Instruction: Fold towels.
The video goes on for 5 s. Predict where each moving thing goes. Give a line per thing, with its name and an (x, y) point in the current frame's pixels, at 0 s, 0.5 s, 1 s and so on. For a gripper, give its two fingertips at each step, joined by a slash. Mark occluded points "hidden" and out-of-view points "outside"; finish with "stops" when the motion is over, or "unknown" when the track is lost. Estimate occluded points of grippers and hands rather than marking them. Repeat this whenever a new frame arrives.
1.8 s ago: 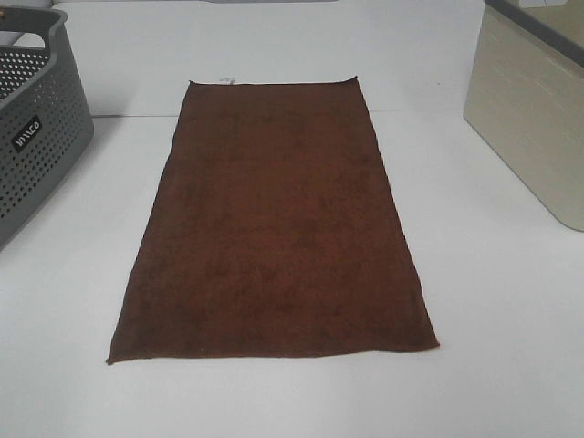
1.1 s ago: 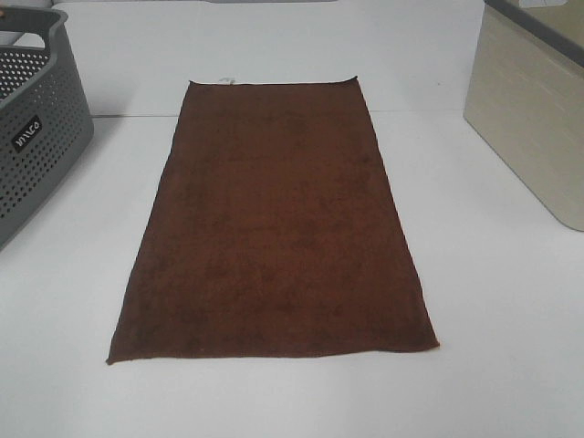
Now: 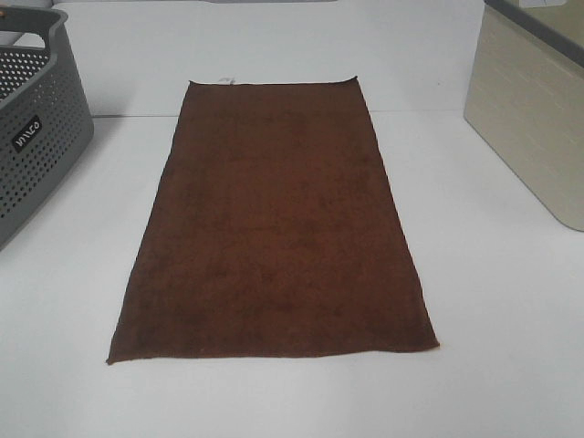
left gripper: outside outside outside outside outside outside (74, 277)/(12, 305) (107, 290)/(52, 318) (138, 299)/(89, 325) (164, 301)/(124, 322) (157, 311)/(146, 320)
right gripper: outside outside outside outside outside outside (469, 289)/(555, 318) (444, 279)/(519, 308) (394, 286)/(456, 307) (360, 292)/(405, 305) (373, 293)/(386, 300)

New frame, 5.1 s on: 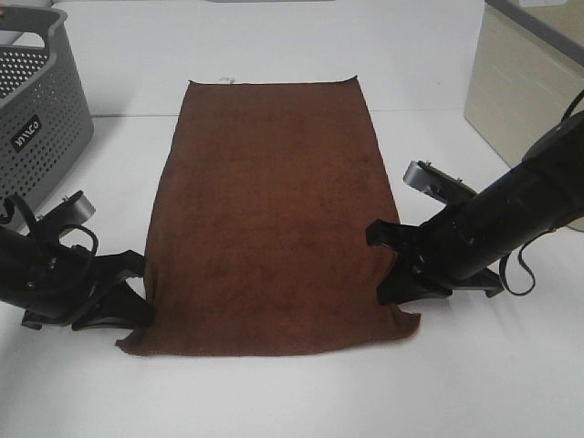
brown towel: (272, 229) (270, 230) (268, 232) (268, 223) (268, 193) (271, 164) (273, 152) (272, 158) stops
left gripper: (153, 315)/(151, 320) (137, 314)/(134, 321) (131, 320)/(128, 327) (138, 287)/(134, 294) (168, 175)/(164, 181) (188, 98)/(185, 104) (190, 89)/(187, 95) (206, 96)/(178, 111) (211, 88)/(166, 113) (219, 113)/(177, 145) (202, 141)/(152, 173)
right gripper: (379, 294)/(382, 298) (389, 296)/(393, 301) (389, 291)/(393, 296) (382, 256)/(385, 261) (358, 163)/(362, 168) (350, 97)/(354, 102) (354, 89)/(358, 93) (340, 99)/(369, 105) (329, 105)/(379, 113) (332, 121)/(386, 134) (347, 146)/(400, 161)

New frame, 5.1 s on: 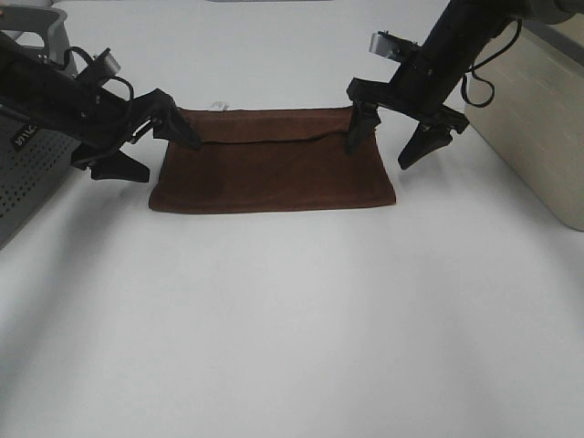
brown towel: (272, 162) (272, 162) (272, 162) (272, 162) (266, 177) (262, 217) (257, 199) (250, 180) stops
left gripper: (200, 144)/(149, 176) (199, 147)/(147, 177) (197, 168)/(152, 194) (188, 194)/(184, 198) (170, 207)/(166, 211) (147, 259)/(142, 262) (146, 204)/(141, 208) (149, 156)/(145, 161) (169, 161)/(134, 172) (173, 171)/(122, 187) (171, 173)/(120, 192)
right gripper: (349, 150)/(401, 165) (345, 156)/(398, 170) (340, 179)/(388, 189) (359, 184)/(364, 187) (368, 193)/(373, 196) (387, 248)/(391, 251) (379, 194)/(383, 197) (365, 154)/(369, 157) (353, 168)/(375, 173) (344, 172)/(392, 182) (341, 172)/(398, 183)

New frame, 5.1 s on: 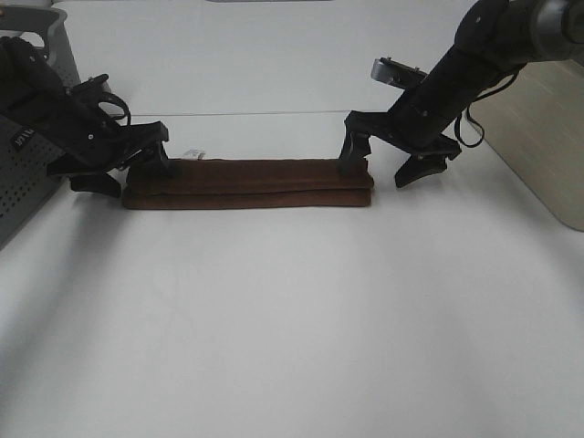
brown towel: (247, 183) (247, 183) (245, 175) (268, 176) (292, 176) (305, 176) stops
left gripper: (171, 172)/(120, 192) (156, 176)/(150, 181) (151, 141)/(147, 145) (232, 126)/(214, 140) (313, 112)/(282, 134) (321, 78)/(281, 103) (255, 59)/(213, 80) (226, 67)/(184, 84) (209, 65)/(163, 77) outside outside
right gripper: (340, 172)/(398, 183) (341, 172)/(398, 181) (339, 152)/(398, 166) (360, 132)/(426, 142) (382, 112)/(453, 119) (354, 87)/(420, 108) (289, 95)/(334, 137) (278, 124)/(317, 167) (293, 135)/(338, 168) (355, 75)/(421, 99) (423, 19)/(492, 63)

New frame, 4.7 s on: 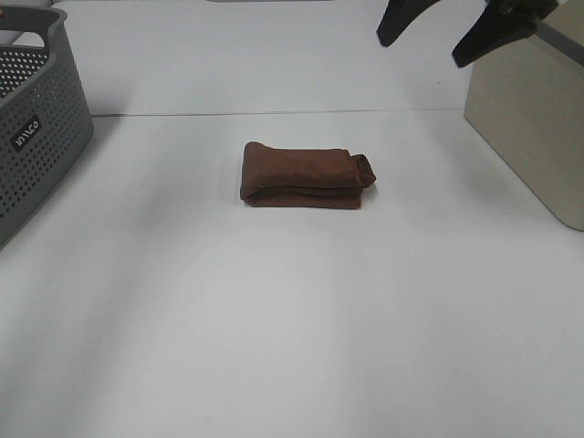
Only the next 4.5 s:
right gripper: (382, 42)/(457, 63) (444, 7)/(510, 64) outside outside outside outside outside outside outside outside

